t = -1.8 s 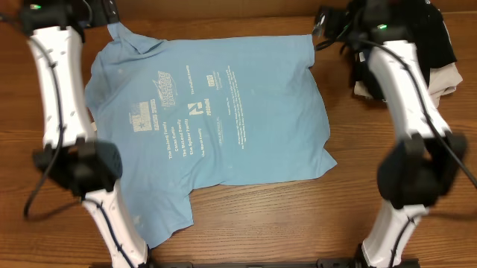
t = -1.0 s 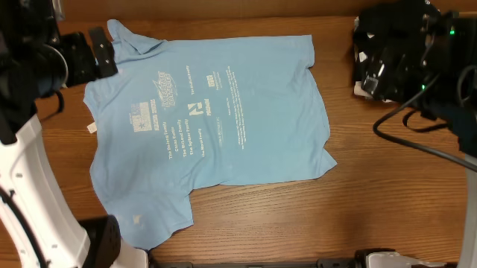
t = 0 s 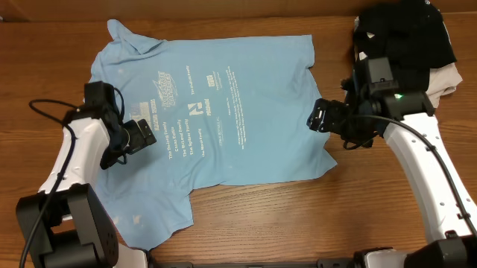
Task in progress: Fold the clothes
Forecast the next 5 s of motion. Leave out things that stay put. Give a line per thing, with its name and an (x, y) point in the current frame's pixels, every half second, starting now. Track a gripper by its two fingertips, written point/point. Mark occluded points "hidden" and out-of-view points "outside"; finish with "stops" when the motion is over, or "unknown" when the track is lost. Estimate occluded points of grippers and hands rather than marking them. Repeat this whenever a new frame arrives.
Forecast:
light blue t-shirt: (200, 124) (200, 124) (191, 124) (189, 124) (189, 124) (189, 124) (189, 124) (189, 124) (193, 119) (196, 115) (198, 112)
robot's left gripper: (117, 159)/(148, 141) (108, 160)/(138, 143) (87, 149)/(118, 133) (56, 112)/(94, 93) (55, 136)/(97, 108) (109, 205)/(140, 175) (134, 217)/(161, 192) (144, 226)/(167, 206) (151, 211)/(152, 211) (133, 174)/(133, 174) (129, 167)/(129, 167)
robot's right gripper: (307, 124)/(341, 134) (305, 124)/(340, 134) (306, 122)/(341, 131) (309, 115)/(345, 126) (316, 119)/(353, 131) (316, 117)/(353, 128) (316, 115)/(353, 126) (316, 112)/(353, 123) (315, 113)/(353, 123) (314, 116)/(351, 126) (304, 145)/(335, 155)

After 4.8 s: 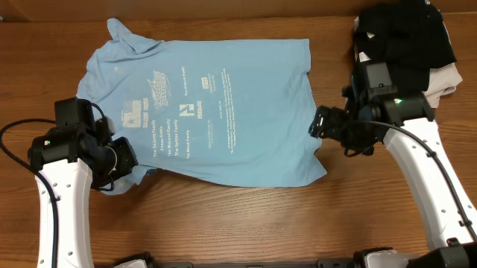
light blue t-shirt: (198, 112) (198, 111) (198, 111) (200, 111) (204, 111) (207, 110) (205, 106) (201, 102) stops
robot's left gripper: (129, 166)/(129, 166) (129, 166)/(129, 166) (128, 163)/(128, 163) (127, 163)/(127, 162) (126, 162)/(126, 161) (126, 164)/(126, 164) (120, 166)/(120, 166) (113, 143)/(113, 143) (106, 124)/(107, 124) (109, 123)/(109, 122) (106, 130)/(107, 130)
robot's right gripper: (309, 133)/(343, 144) (302, 166)/(327, 176) (314, 174)/(332, 185) (315, 168)/(327, 176) (323, 175)/(323, 175) (359, 172)/(359, 172) (354, 143)/(354, 143) (348, 118)/(348, 118) (330, 118)/(330, 118) (328, 113)/(328, 113) (336, 111)/(336, 111)

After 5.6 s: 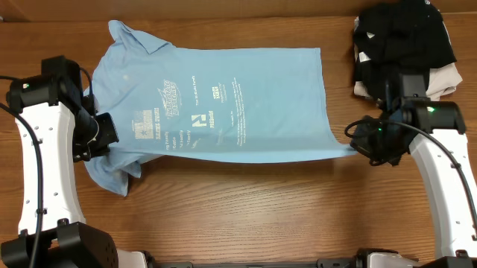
robot's left gripper: (106, 153)/(106, 153) (109, 149)/(110, 149) (108, 125)/(108, 125) (108, 119)/(110, 118) (110, 126)/(120, 122) (114, 150)/(127, 144) (125, 162)/(132, 158) (124, 163)/(138, 155) (126, 162)/(136, 156) (126, 153)/(131, 151) (128, 158)/(133, 155)
robot's right gripper: (357, 148)/(357, 148) (363, 136)/(363, 136) (349, 119)/(350, 119) (334, 113)/(334, 113) (320, 96)/(341, 105) (316, 104)/(346, 116) stops

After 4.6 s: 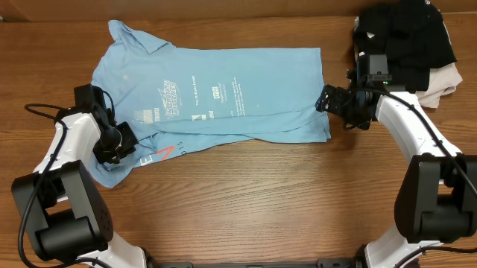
light blue t-shirt: (198, 100) (198, 100) (198, 100) (198, 99) (198, 99) (198, 99) (198, 99) (198, 99) (197, 99) (197, 102) (200, 110)
robot's left gripper: (126, 154)/(131, 151) (129, 157)/(133, 155) (131, 157)/(131, 157) (112, 123)/(112, 123) (93, 118)/(103, 114) (78, 95)/(111, 81) (123, 133)/(159, 123) (136, 149)/(166, 139) (131, 154)/(161, 145) (130, 167)/(161, 156) (123, 187)/(157, 176)
robot's right gripper: (316, 106)/(346, 118) (316, 107)/(346, 118) (316, 106)/(346, 118) (316, 107)/(346, 118) (316, 105)/(346, 116) (324, 68)/(358, 76) (294, 111)/(328, 116) (293, 125)/(307, 127) (304, 137)/(304, 137) (308, 149)/(308, 149) (313, 184)/(313, 184)

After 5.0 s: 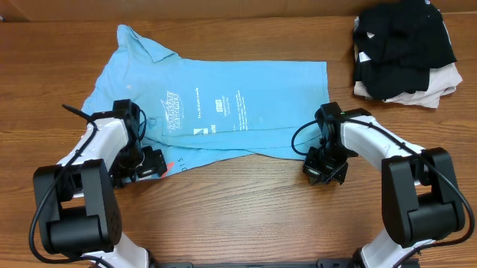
robot's left gripper: (123, 187)/(157, 176) (108, 168)/(145, 154) (111, 73)/(148, 65) (126, 41)/(155, 28) (131, 43)/(156, 30) (137, 44)/(153, 34) (141, 38)/(148, 34) (144, 40)/(150, 36) (149, 43)/(149, 43) (128, 12)/(128, 12) (134, 57)/(134, 57)
robot's right gripper: (313, 184)/(313, 184) (307, 146)/(322, 151) (299, 79)/(332, 80) (294, 79)/(324, 80) (294, 79)/(324, 80) (294, 80)/(324, 80) (294, 80)/(324, 80) (294, 80)/(324, 80) (292, 68)/(322, 68) (286, 58)/(314, 58) (300, 54)/(325, 56)

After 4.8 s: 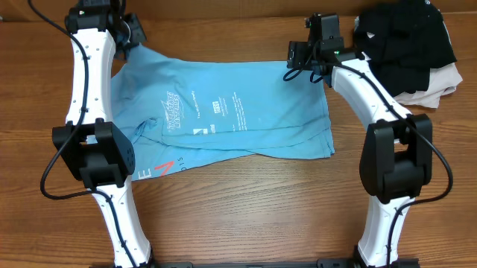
light blue t-shirt: (202, 112) (203, 113) (204, 114) (204, 116) (205, 119) (205, 121) (205, 123) (205, 125) (207, 121) (199, 130) (196, 134)
robot's left gripper: (132, 42)/(132, 42) (132, 63)/(132, 62) (131, 67)/(131, 67) (131, 71)/(131, 71) (131, 82)/(131, 82) (122, 101)/(123, 100) (110, 106)/(110, 106) (108, 100)/(108, 100) (105, 90)/(105, 90) (110, 116)/(111, 115) (112, 134)/(112, 134)
robot's right gripper: (292, 56)/(318, 57) (306, 62)/(329, 65) (306, 63)/(323, 64) (314, 65)/(314, 65) (320, 68)/(320, 68) (328, 91)/(328, 91) (327, 94)/(328, 94) (323, 71)/(323, 71) (327, 57)/(327, 57) (327, 90)/(327, 90) (327, 120)/(327, 120)

